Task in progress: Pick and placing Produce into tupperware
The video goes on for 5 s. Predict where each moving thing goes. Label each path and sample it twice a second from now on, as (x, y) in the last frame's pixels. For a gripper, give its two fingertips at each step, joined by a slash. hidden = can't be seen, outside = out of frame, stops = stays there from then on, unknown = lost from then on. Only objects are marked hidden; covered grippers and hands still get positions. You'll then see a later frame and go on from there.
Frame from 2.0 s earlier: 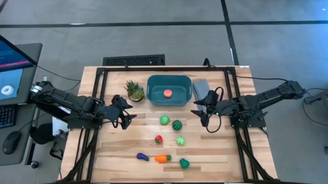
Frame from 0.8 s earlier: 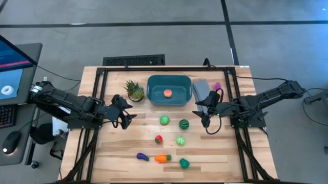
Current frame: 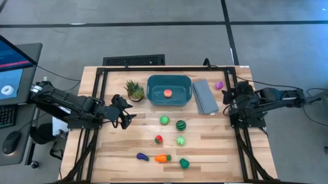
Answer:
robot's right gripper: (222, 90)/(229, 88) (226, 84)/(233, 84) (224, 83)/(233, 82) (217, 79)/(226, 80) (214, 78)/(223, 78) (214, 80)/(223, 79) (214, 80)/(223, 79) (214, 80)/(223, 79) (214, 83)/(223, 83) stops

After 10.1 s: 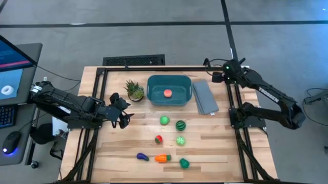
purple toy onion: hidden hidden (210, 78) (205, 80) (196, 85) (185, 89) (176, 92) (170, 92) (165, 92) (160, 91) (160, 88)
robot's left gripper: (131, 105)/(134, 114) (132, 104)/(136, 113) (133, 104)/(137, 112) (133, 102)/(137, 111) (134, 102)/(138, 110) stops
robot's right gripper: (217, 77)/(225, 78) (215, 77)/(223, 78) (209, 79)/(215, 78) (203, 82)/(207, 80) (190, 89)/(194, 86) (181, 94)/(184, 90) (174, 95)/(177, 91) (169, 95)/(172, 91) (164, 93)/(167, 88) (158, 94)/(162, 89) (157, 90)/(162, 86)

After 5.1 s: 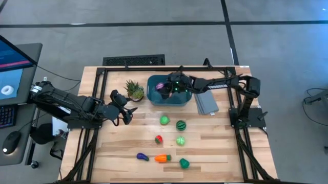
purple toy onion: (160, 87) (161, 87) (160, 88) (160, 87) (161, 87) (160, 88) (160, 90) (160, 92) (160, 93) (158, 95) (156, 97)
robot's right gripper: (158, 90)/(163, 86) (158, 90)/(163, 85) (158, 91)/(163, 86) (156, 89)/(162, 84) (158, 90)/(163, 85) (157, 93)/(162, 87) (156, 94)/(162, 89) (157, 97)/(163, 92) stops

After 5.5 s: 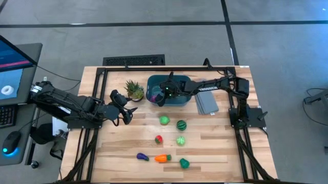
robot's right gripper: (155, 98)/(161, 92) (157, 99)/(163, 92) (159, 96)/(164, 88) (167, 102)/(171, 92) (180, 111)/(182, 100) (189, 125)/(189, 113) (187, 129)/(186, 115) (183, 132)/(182, 118) stops

